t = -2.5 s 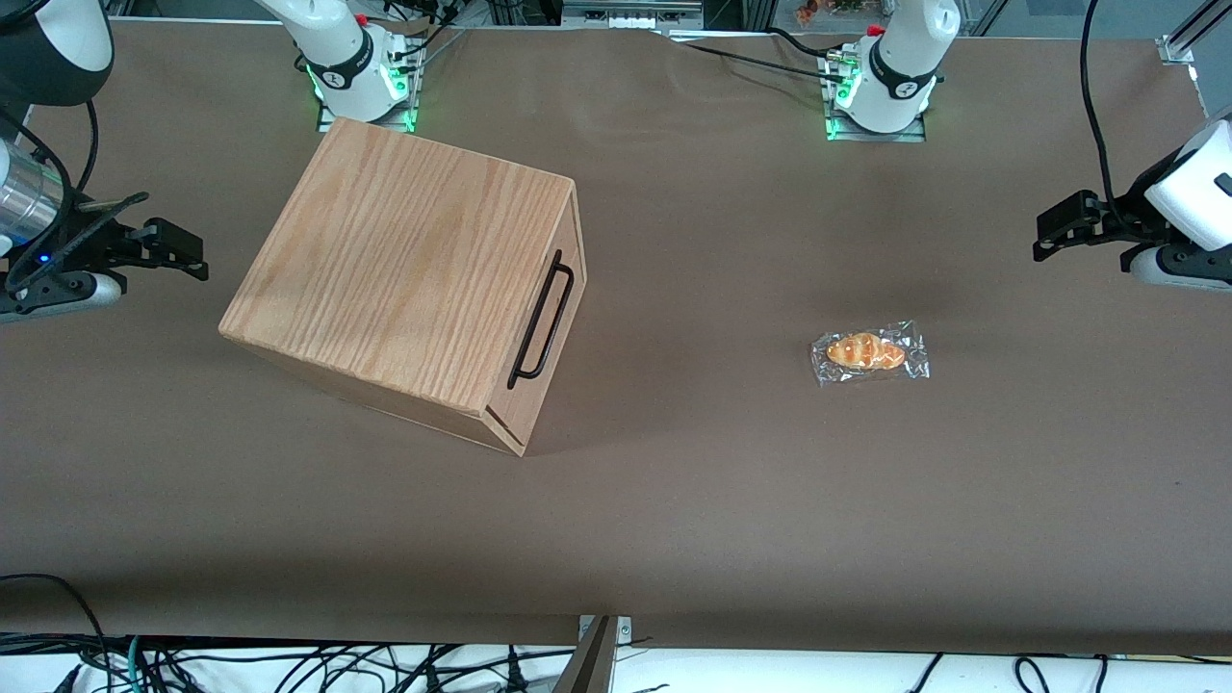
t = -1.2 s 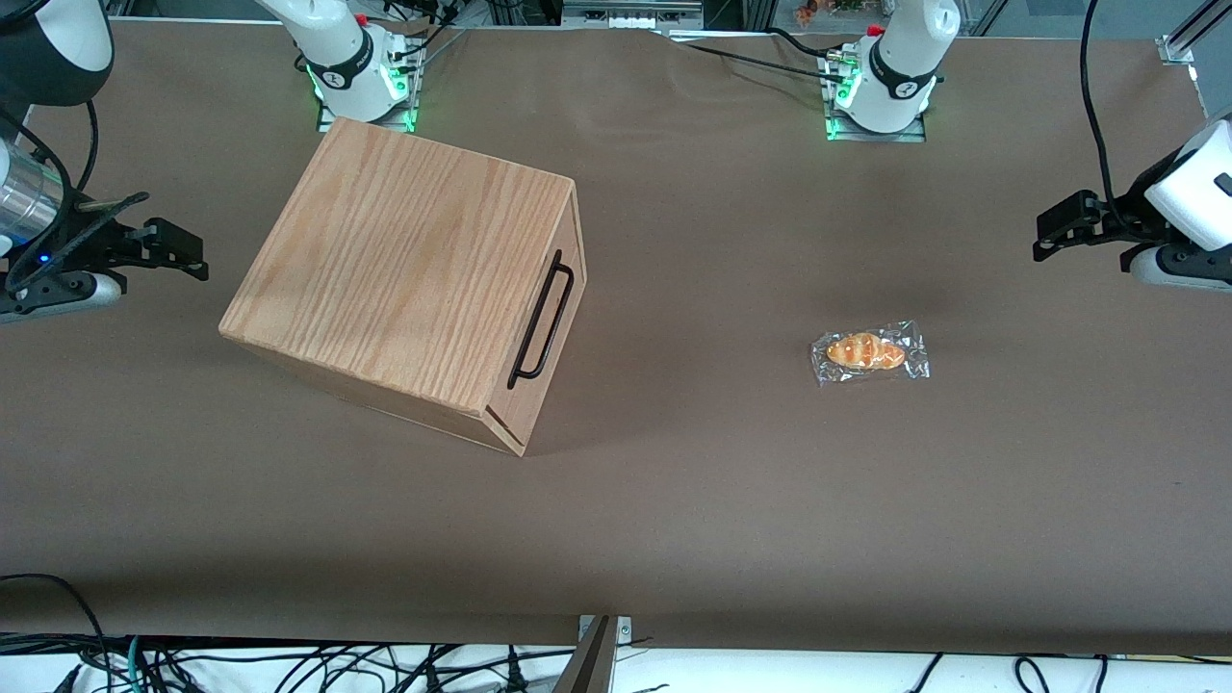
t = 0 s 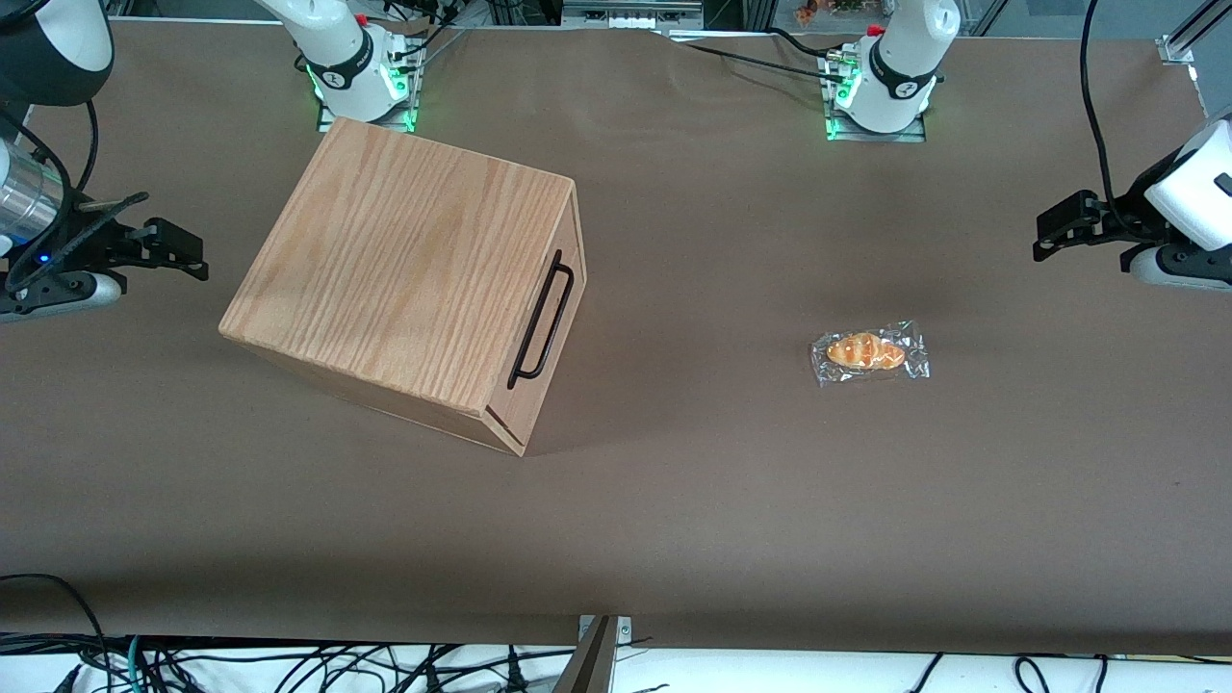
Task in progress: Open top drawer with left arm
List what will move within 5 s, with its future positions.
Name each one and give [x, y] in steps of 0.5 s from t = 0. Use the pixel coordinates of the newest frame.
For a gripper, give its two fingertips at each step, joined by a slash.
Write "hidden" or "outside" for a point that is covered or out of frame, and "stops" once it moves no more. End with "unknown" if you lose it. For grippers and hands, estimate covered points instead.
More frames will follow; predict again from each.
wooden top drawer with black handle: [431, 279] [431, 279] [431, 279] [431, 279] [431, 279] [431, 279] [432, 279] [443, 282] [475, 292] [505, 301] [521, 305]
gripper: [1039, 250]/[1122, 258] [1038, 250]/[1121, 258] [958, 266]/[1030, 281] [751, 281]/[806, 303] [602, 293]/[660, 306] [557, 307]/[614, 314] [551, 311]/[607, 317] [559, 319]/[616, 327] [588, 346]/[644, 350] [611, 365]/[668, 365] [626, 372]/[682, 372]

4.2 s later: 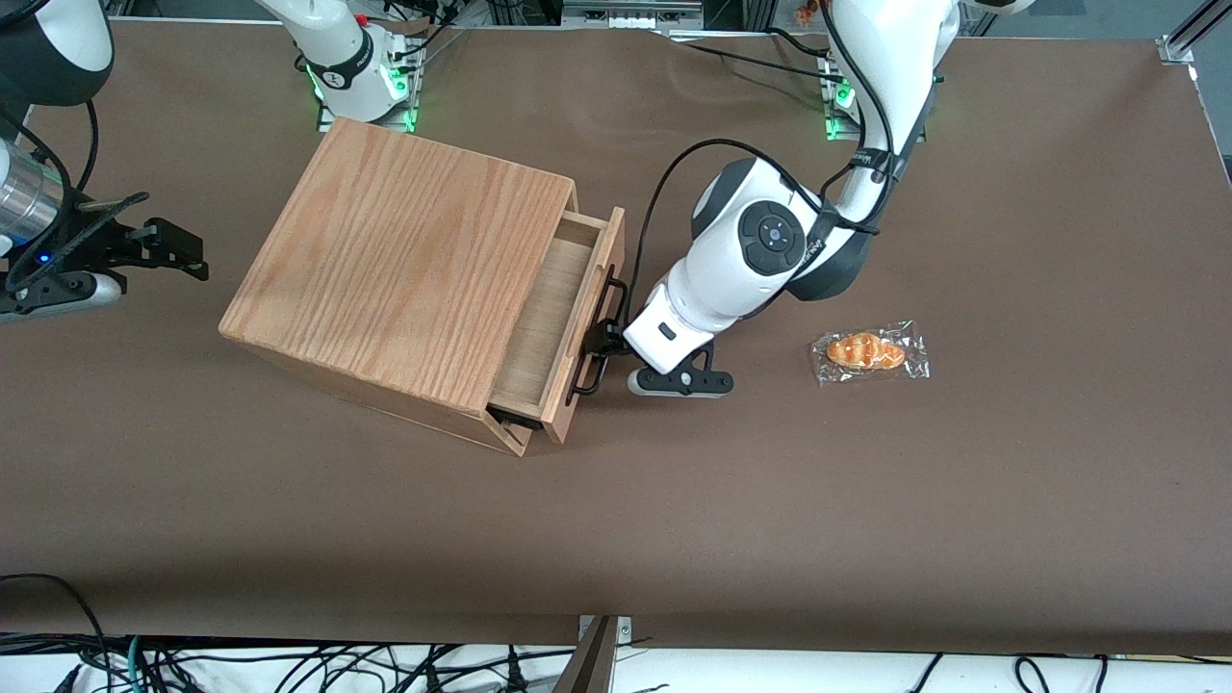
wooden top drawer with black handle: [491, 296] [516, 304] [525, 306] [540, 312] stops
gripper: [598, 355]/[655, 357] [620, 369]/[677, 369] [630, 375]/[686, 374] [643, 384]/[699, 382] [645, 385]/[700, 382] [649, 388]/[704, 385] [655, 387]/[710, 382] [733, 411]/[787, 399] [824, 397]/[882, 389] [926, 386]/[991, 386] [1011, 331]/[1087, 341]

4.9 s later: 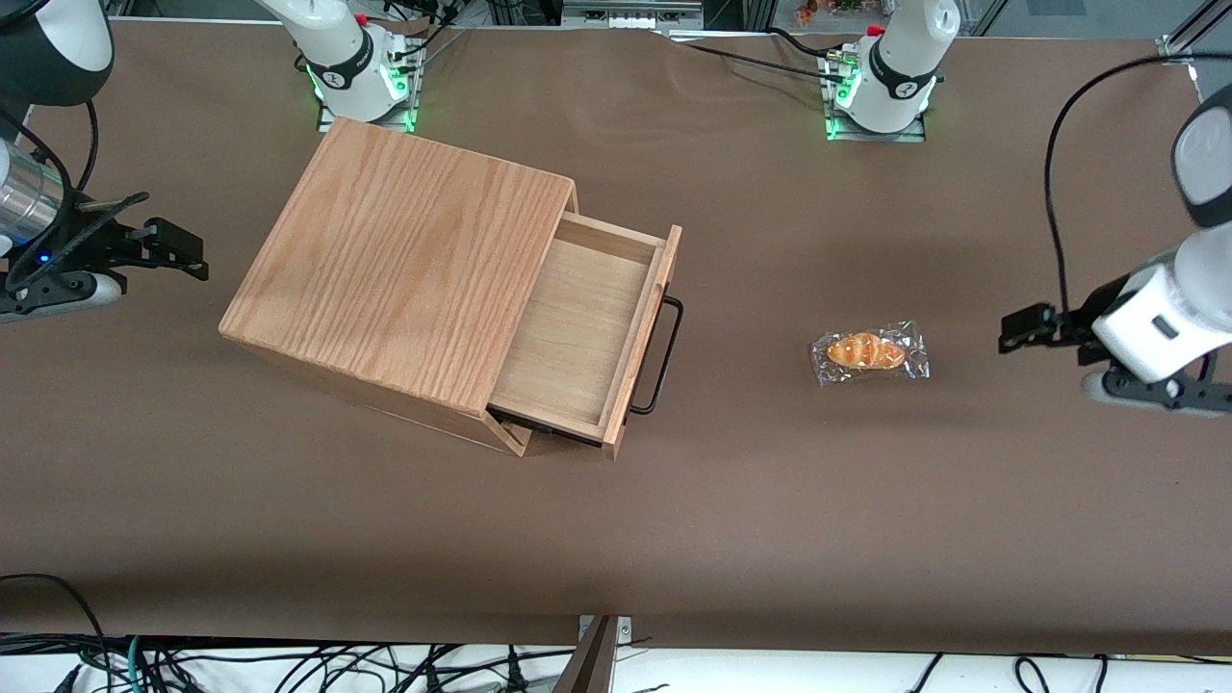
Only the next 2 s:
gripper: [1004, 342]/[1078, 351] [1003, 250]/[1083, 267] [1011, 246]/[1092, 262] [1025, 250]/[1106, 264] [1028, 257]/[1109, 270]

